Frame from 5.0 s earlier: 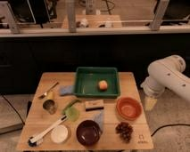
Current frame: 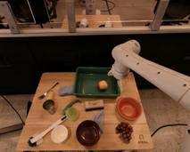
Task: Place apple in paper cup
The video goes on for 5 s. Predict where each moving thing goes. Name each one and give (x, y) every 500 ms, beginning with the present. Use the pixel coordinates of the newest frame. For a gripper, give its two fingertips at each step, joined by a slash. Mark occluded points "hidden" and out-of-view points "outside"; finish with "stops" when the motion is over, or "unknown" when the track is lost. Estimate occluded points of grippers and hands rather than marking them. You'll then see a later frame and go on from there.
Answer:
robot's right gripper: (122, 93)/(109, 78) (121, 91)/(107, 77) (119, 90)/(105, 76) (118, 89)/(104, 76) (117, 88)/(103, 76) (117, 87)/(101, 76) (116, 87)/(101, 76) (116, 86)/(100, 76) (116, 86)/(100, 77) stops

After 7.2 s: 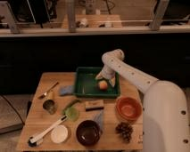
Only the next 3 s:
robot's right gripper: (112, 88)/(96, 81) (112, 88)/(95, 83) (110, 89)/(94, 85) (109, 89)/(98, 86) (108, 89)/(98, 86) (105, 86)/(104, 85) (106, 84)/(105, 84)

